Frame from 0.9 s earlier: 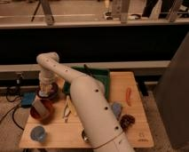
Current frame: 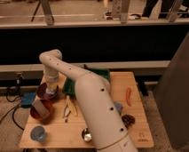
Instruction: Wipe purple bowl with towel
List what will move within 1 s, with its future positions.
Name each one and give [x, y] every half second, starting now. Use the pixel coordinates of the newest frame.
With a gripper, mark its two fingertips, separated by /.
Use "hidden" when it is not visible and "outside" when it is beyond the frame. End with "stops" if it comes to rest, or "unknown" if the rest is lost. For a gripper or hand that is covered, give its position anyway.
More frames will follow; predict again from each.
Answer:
small white towel: [51, 91] [48, 87] [41, 90]
robot's right gripper: [50, 91]/[49, 91] [48, 88]/[47, 87] [40, 90]/[40, 89]

